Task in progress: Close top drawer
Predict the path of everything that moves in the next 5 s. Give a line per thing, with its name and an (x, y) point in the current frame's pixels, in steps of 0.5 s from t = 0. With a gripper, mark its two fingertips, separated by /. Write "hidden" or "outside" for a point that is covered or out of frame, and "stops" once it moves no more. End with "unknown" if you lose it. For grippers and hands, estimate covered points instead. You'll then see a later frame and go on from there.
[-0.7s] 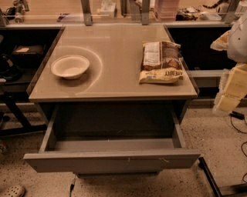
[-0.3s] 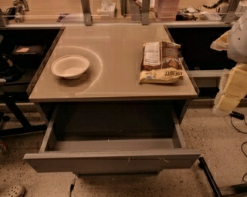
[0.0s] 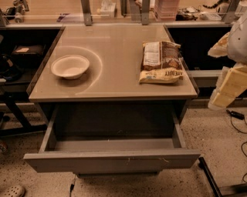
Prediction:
grey top drawer: (113, 138) (113, 138) (113, 138) (113, 138) (113, 138) (113, 138) (113, 138) (113, 138) (113, 138) (113, 132) (113, 128)
robot gripper with yellow fingers: (208, 53)/(211, 107) (206, 70)/(207, 90) (207, 77)/(207, 83) (206, 90)/(206, 94) (198, 124)/(198, 128) (192, 146)/(193, 151) (186, 169)/(187, 175) (171, 178)/(171, 182) (157, 172)/(157, 175) (152, 163)/(151, 167) (150, 158)/(149, 161)

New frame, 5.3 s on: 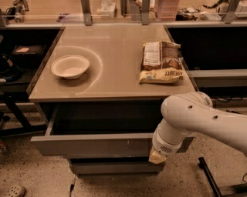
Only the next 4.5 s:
grey top drawer: (113, 126) (113, 126) (113, 126) (113, 122) (113, 119) (113, 117) stops
robot gripper with yellow fingers: (151, 157)/(150, 161) (151, 155)/(150, 164) (152, 147)/(150, 171) (156, 134)/(151, 183) (155, 139)/(151, 178) (151, 143)/(149, 167) (146, 138)/(145, 150) (143, 134)/(142, 140) (143, 131)/(142, 143) (146, 120)/(142, 154)

